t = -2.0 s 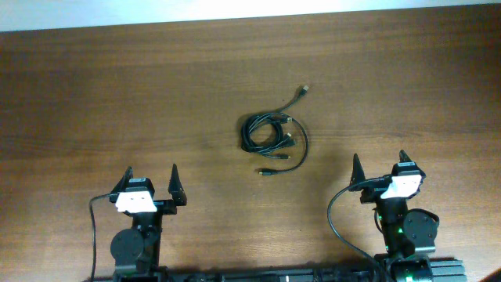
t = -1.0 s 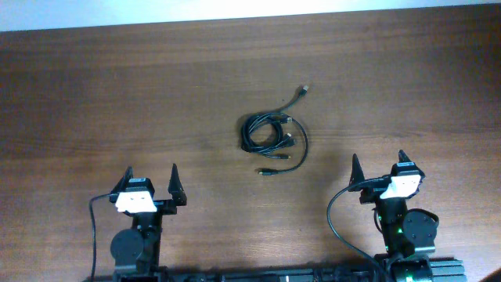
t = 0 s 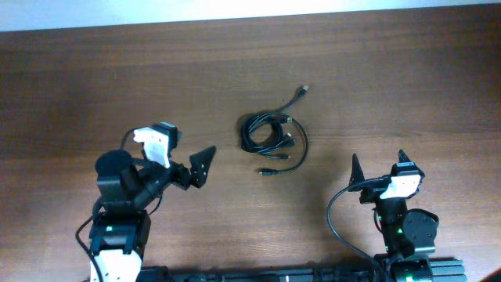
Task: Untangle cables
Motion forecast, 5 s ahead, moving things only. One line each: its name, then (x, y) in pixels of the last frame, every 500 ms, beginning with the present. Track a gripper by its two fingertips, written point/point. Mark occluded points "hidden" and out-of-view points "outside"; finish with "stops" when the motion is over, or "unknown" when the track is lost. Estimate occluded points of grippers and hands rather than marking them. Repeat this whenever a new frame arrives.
black cable: (271, 132) (271, 132) (271, 132) (271, 132) (263, 136) (246, 148) (242, 159) (240, 161) (239, 158) (232, 142) (213, 158)
black cable: (269, 136) (269, 136) (269, 136) (269, 136) (260, 140) (241, 151) (236, 165) (233, 167) (231, 163) (228, 149) (213, 166)
black cable: (266, 136) (266, 136) (266, 136) (266, 136) (258, 140) (240, 154) (234, 170) (233, 172) (232, 170) (230, 156) (215, 173)
robot's left gripper: (179, 133)/(212, 148) (188, 135)/(225, 139) (200, 126)/(238, 126) (229, 120)/(257, 121) (241, 133)/(242, 133) (241, 162)/(241, 161) (187, 161)/(215, 145) (199, 188)/(213, 178) (208, 179)/(209, 179) (212, 157)/(212, 157) (177, 192)/(178, 191)

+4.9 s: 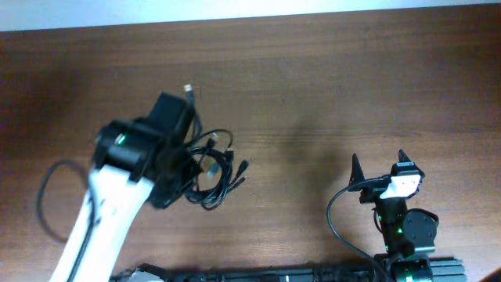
black cable: (207, 163) (237, 139) (239, 136) (238, 138) (238, 139) (237, 141) (243, 151) (247, 149) (231, 151) (241, 153) (258, 153)
black cable: (207, 171) (237, 146) (240, 142) (240, 143) (240, 144) (240, 145) (248, 154) (256, 150) (234, 155) (246, 157) (258, 174)
black cable: (209, 179) (239, 153) (241, 149) (242, 148) (242, 148) (243, 147) (250, 156) (259, 152) (236, 158) (247, 160) (263, 177)
robot's left gripper: (187, 186)/(187, 186) (211, 159)/(212, 158) (216, 156)/(217, 155) (232, 161)/(233, 160) (236, 163)/(236, 162) (231, 168)/(231, 167) (239, 173)/(239, 172) (212, 148)/(212, 147) (203, 140)/(203, 140) (225, 146)/(225, 146) (212, 145)/(212, 145)
robot's right gripper: (355, 155)/(397, 151) (355, 155)/(397, 151) (329, 169)/(347, 162) (288, 172)/(295, 158) (253, 178)/(262, 168) (247, 178)/(259, 165) (255, 171)/(255, 171) (297, 165)/(297, 165) (272, 178)/(295, 176) (244, 179)/(258, 164) (295, 141)/(295, 141)

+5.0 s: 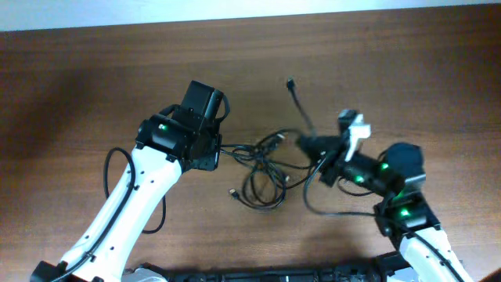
black cable: (258, 153) (260, 157) (258, 164) (274, 179) (274, 176) (280, 180) (281, 179) (284, 176) (283, 174) (279, 171) (278, 109)
black cable: (258, 174) (247, 166) (262, 174) (265, 169) (268, 171) (276, 174) (279, 176) (283, 179) (285, 181) stops
black cable: (263, 177) (260, 174) (270, 180) (274, 171) (280, 174) (288, 174) (290, 175) (294, 175) (296, 177) (296, 177) (296, 173)
robot's left gripper: (212, 145)/(212, 145) (184, 145)/(184, 145) (216, 152)/(216, 152) (201, 156)/(202, 156) (232, 127)/(233, 127) (264, 146)/(265, 146) (270, 152)/(270, 152) (249, 138)/(273, 139) (266, 136)/(284, 137) (270, 140)/(279, 143) (241, 96)/(241, 96)
robot's right gripper: (295, 141)/(295, 141) (341, 138)/(355, 141) (266, 181)/(271, 175) (313, 136)/(314, 136) (296, 170)/(303, 157) (283, 158)/(299, 140) (289, 145)/(289, 145) (307, 129)/(307, 129) (294, 142)/(295, 142) (293, 144)/(293, 143) (310, 147)/(332, 151)

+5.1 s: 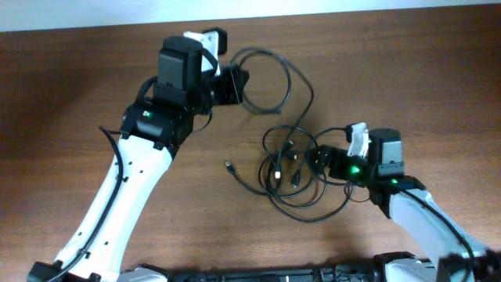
black cable: (278, 94) (122, 65) (51, 81) (51, 99) (50, 103) stops
black cable: (288, 182) (288, 179) (288, 179) (288, 179) (288, 174) (285, 153) (282, 131) (244, 109) (197, 86) (162, 78) (134, 73)
black cable: (296, 172) (296, 169) (296, 169) (296, 169) (295, 167) (292, 156) (289, 145) (299, 145) (313, 149) stops
robot's left gripper: (245, 76)/(245, 76) (76, 68)/(76, 68) (30, 105)/(32, 101) (88, 98)/(101, 64) (231, 101)/(261, 122) (282, 126)/(282, 126) (269, 96)/(269, 96) (307, 106)/(307, 106) (174, 39)/(174, 39) (139, 52)/(139, 52) (120, 76)/(120, 76)
robot's right gripper: (307, 153)/(332, 158) (303, 154)/(329, 159) (303, 153)/(329, 158) (301, 154)/(325, 159) (319, 155)/(337, 148) (321, 165)/(341, 149) (316, 162)/(335, 167) (301, 151)/(318, 159) (336, 151)/(353, 160) (330, 160)/(360, 176) (330, 160)/(360, 177)

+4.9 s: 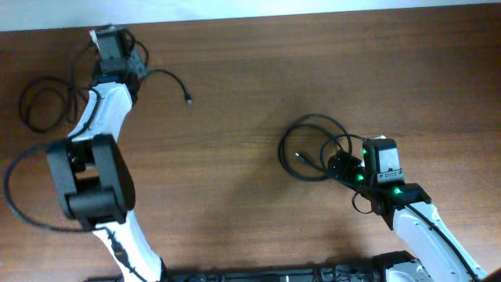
black cable: (313, 149) (313, 149) (313, 149) (313, 149) (264, 132) (216, 116) (147, 126) (109, 151) (125, 162) (134, 171) (138, 174)
robot's left gripper: (116, 55)/(117, 54) (104, 99)/(136, 74) (208, 120)/(246, 113) (258, 148)/(289, 145) (268, 160)/(288, 155) (218, 129)/(218, 129) (111, 145)/(111, 144) (93, 139)/(93, 139) (45, 191)/(45, 190) (80, 211)/(76, 190) (89, 182)/(111, 150)

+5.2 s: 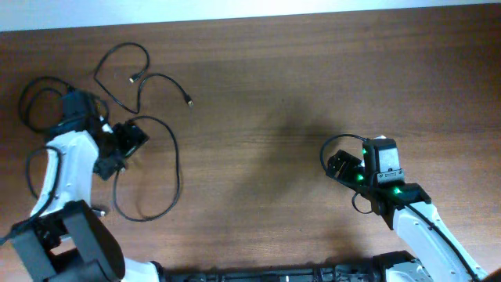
black cable: (139, 174) (160, 166) (176, 161) (184, 161) (194, 161) (148, 166) (83, 174) (54, 172) stops
robot's left gripper: (114, 166)/(141, 139) (161, 151)/(192, 137) (188, 149)/(200, 148) (189, 150)/(215, 148) (209, 155)/(239, 156) (166, 173)/(166, 173) (67, 167)/(67, 167) (35, 163)/(44, 124) (116, 70)/(155, 51) (68, 110)/(125, 94) (87, 207)/(141, 191)

